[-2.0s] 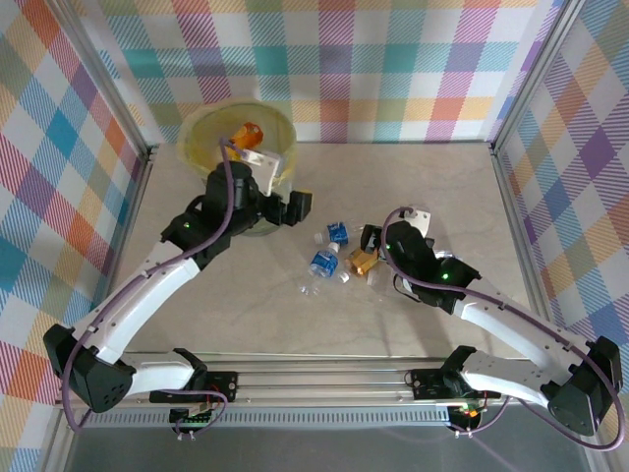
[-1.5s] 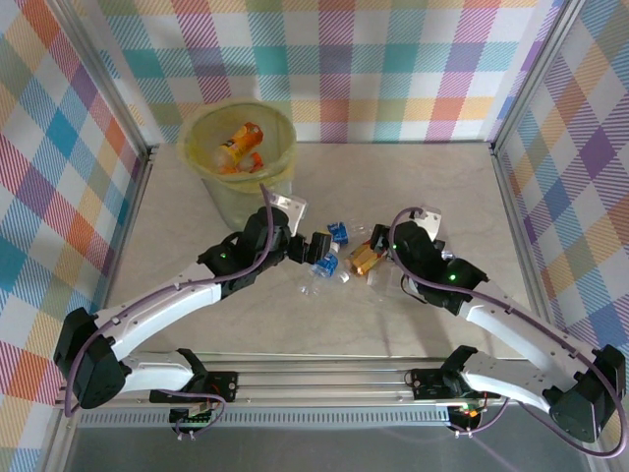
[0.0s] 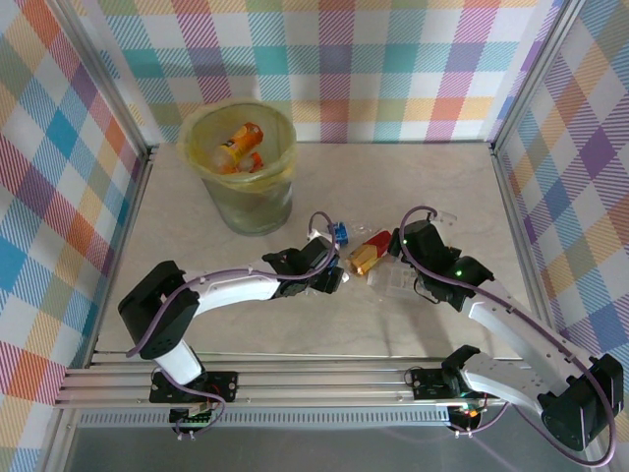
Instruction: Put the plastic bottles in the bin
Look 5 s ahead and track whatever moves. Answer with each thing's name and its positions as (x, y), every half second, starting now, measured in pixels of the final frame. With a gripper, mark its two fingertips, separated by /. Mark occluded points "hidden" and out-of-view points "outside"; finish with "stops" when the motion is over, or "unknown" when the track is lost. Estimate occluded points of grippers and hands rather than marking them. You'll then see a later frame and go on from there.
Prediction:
clear water bottle with blue label: (320, 269) (320, 269) (320, 269) (320, 268) (317, 251) (313, 234) (280, 191) (247, 148) (226, 123) (224, 127) (222, 131)
robot's left gripper: (303, 260)/(333, 273) (302, 263)/(328, 272) (298, 267)/(325, 276) (298, 270)/(321, 278) (295, 269)/(317, 277) (294, 238)/(317, 248) (271, 172)/(295, 181) (218, 116)/(241, 124) (208, 125)/(227, 136) (209, 123)/(231, 139) (201, 119)/(229, 139)
robot's right gripper: (403, 236)/(440, 248) (401, 236)/(438, 249) (401, 237)/(438, 250) (401, 237)/(437, 250) (401, 235)/(437, 248) (407, 228)/(444, 240) (403, 228)/(440, 240) (394, 228)/(431, 238) stops

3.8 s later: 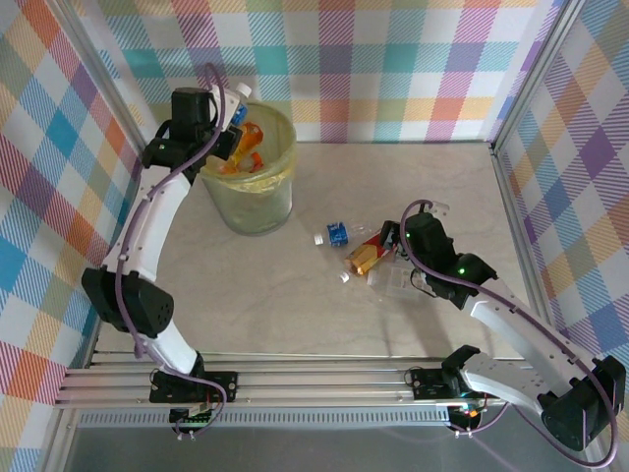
clear water bottle with blue label: (227, 122) (225, 126) (223, 130) (220, 132) (217, 131) stops
robot's left gripper: (210, 122)/(230, 132) (212, 126)/(230, 138) (203, 120)/(230, 139) (199, 114)/(230, 132) (195, 105)/(233, 113) (272, 153)/(303, 169) (314, 183)/(339, 204) (336, 211)/(354, 235) (342, 213)/(356, 235) (341, 214)/(354, 234) (330, 217)/(343, 234)
robot's right gripper: (392, 227)/(429, 237) (393, 229)/(429, 239) (394, 228)/(431, 239) (395, 227)/(431, 239) (395, 229)/(431, 241) (395, 237)/(432, 249) (404, 244)/(440, 258) (419, 244)/(452, 263) (413, 244)/(446, 263) stops

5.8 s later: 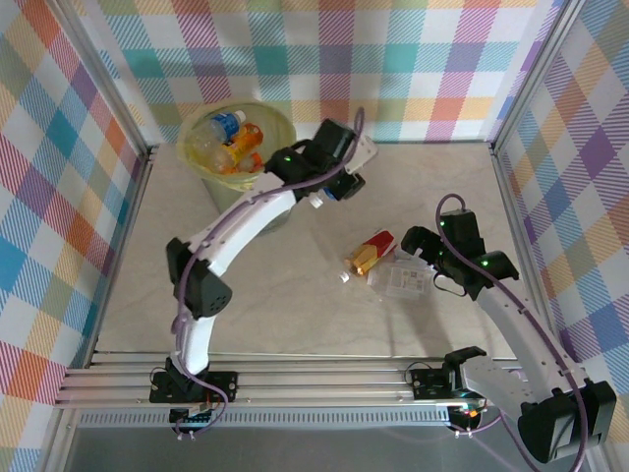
clear water bottle with blue label: (339, 184) hidden hidden (255, 144) (257, 154) (257, 154) hidden hidden (257, 154) stops
robot's left gripper: (341, 165)/(354, 181) (285, 105)/(304, 120) (234, 96)/(255, 107) (237, 117)/(265, 133) (236, 116)/(266, 133) (233, 114)/(266, 126) (239, 116)/(280, 126) (295, 165)/(334, 179) (318, 207)/(355, 222) (336, 235)/(368, 250) (350, 241)/(379, 256)

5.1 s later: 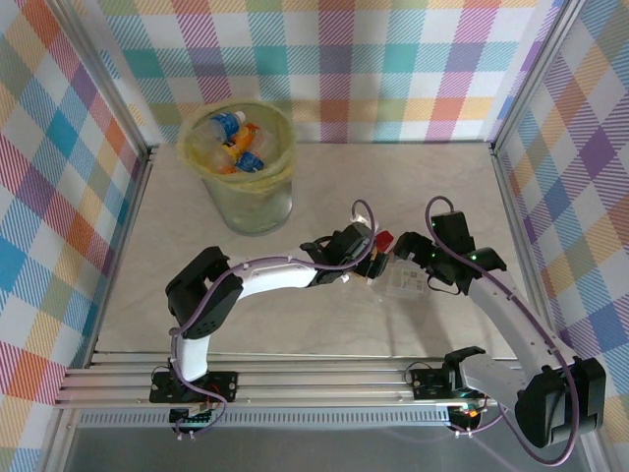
bottle with red and gold label: (369, 255) (364, 252) (359, 249) (354, 247) (352, 244) (349, 229) (340, 201) (319, 166) (257, 116) (239, 120) (239, 133)
robot's left gripper: (351, 242)/(380, 257) (353, 247)/(381, 260) (343, 247)/(369, 254) (337, 245)/(363, 250) (335, 249)/(358, 254) (338, 232)/(360, 238) (339, 208)/(361, 219) (306, 171)/(330, 185) (232, 119)/(260, 131) (219, 124)/(245, 135) (217, 129)/(246, 142)

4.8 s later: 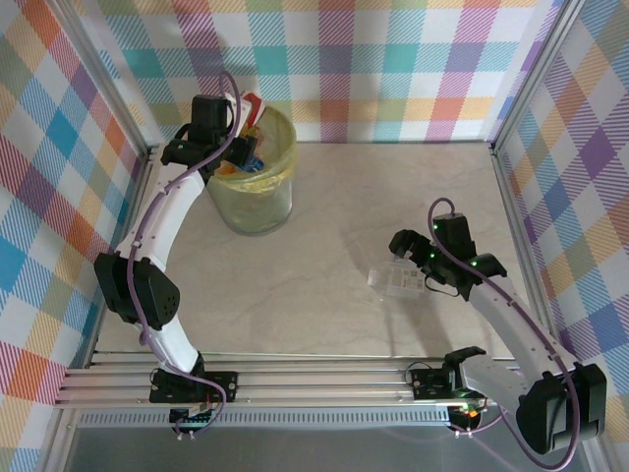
bottle with red and gold label: (239, 127) (239, 142) (236, 144) (236, 146) (235, 148) (235, 149) (233, 149) (233, 150) (232, 154) (232, 157) (231, 159)
robot's left gripper: (218, 130)/(245, 142) (214, 131)/(245, 144) (199, 126)/(236, 139) (209, 124)/(241, 134) (228, 139)/(247, 145) (221, 151)/(239, 155) (217, 122)/(241, 125) (231, 103)/(246, 105) (228, 129)/(242, 130) (230, 124)/(249, 126) (266, 121)/(299, 134)
robot's right gripper: (396, 244)/(425, 262) (396, 244)/(424, 262) (396, 244)/(424, 262) (395, 245)/(423, 263) (394, 245)/(422, 263) (393, 244)/(421, 262) (394, 244)/(421, 262) (394, 244)/(421, 262) (394, 244)/(421, 262) (396, 248)/(424, 266) (423, 247)/(453, 269)

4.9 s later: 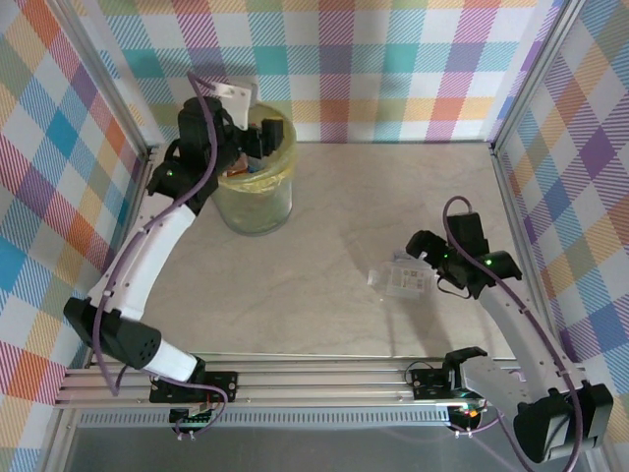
clear square bottle with white label: (399, 280) (399, 280) (399, 280) (387, 277) (375, 274) (367, 272) (366, 271) (365, 271) (362, 269) (359, 268) (329, 187)
robot's left gripper: (248, 113)/(279, 121) (337, 188)/(362, 217) (352, 229)/(373, 259) (361, 241)/(378, 272) (359, 248)/(372, 280) (365, 248)/(374, 281) (371, 248)/(380, 281) (367, 251)/(375, 283) (361, 261)/(368, 292) (356, 260)/(363, 286) (342, 183)/(363, 208)
robot's right gripper: (416, 246)/(447, 267) (429, 256)/(454, 282) (416, 269)/(439, 292) (407, 267)/(430, 288) (376, 259)/(401, 273) (386, 249)/(413, 265) (417, 253)/(447, 274) stops

